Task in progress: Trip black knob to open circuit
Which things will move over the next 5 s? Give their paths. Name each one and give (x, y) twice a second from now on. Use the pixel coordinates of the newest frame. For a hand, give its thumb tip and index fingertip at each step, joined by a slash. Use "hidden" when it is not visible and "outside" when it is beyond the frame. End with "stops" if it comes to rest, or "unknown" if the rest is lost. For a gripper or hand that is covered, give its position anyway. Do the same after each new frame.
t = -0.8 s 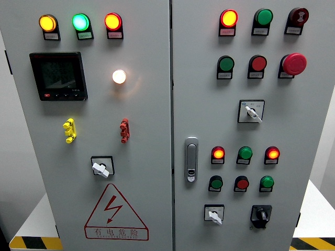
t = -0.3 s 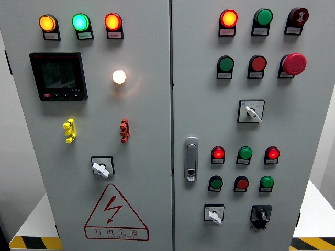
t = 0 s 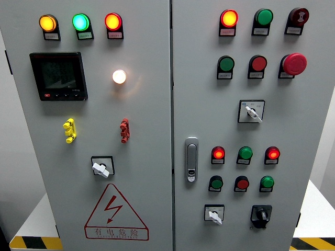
robot hand: outside outside outside outside outside outside (271, 250)/(277, 241) (270, 250)/(277, 230) (267, 250)/(274, 225) (263, 250)/(270, 225) (260, 250)/(266, 226)

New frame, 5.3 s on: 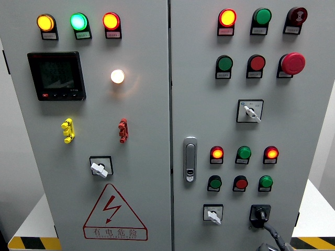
robot hand: (259, 250)/(265, 226) (256, 250)/(264, 225) (254, 250)/(262, 224) (252, 250)/(260, 225) (251, 250)/(258, 226) (251, 250)/(258, 226) (253, 250)/(260, 227) (257, 250)/(264, 226) (260, 250)/(267, 229) (264, 250)/(269, 235) (266, 250)/(272, 241)

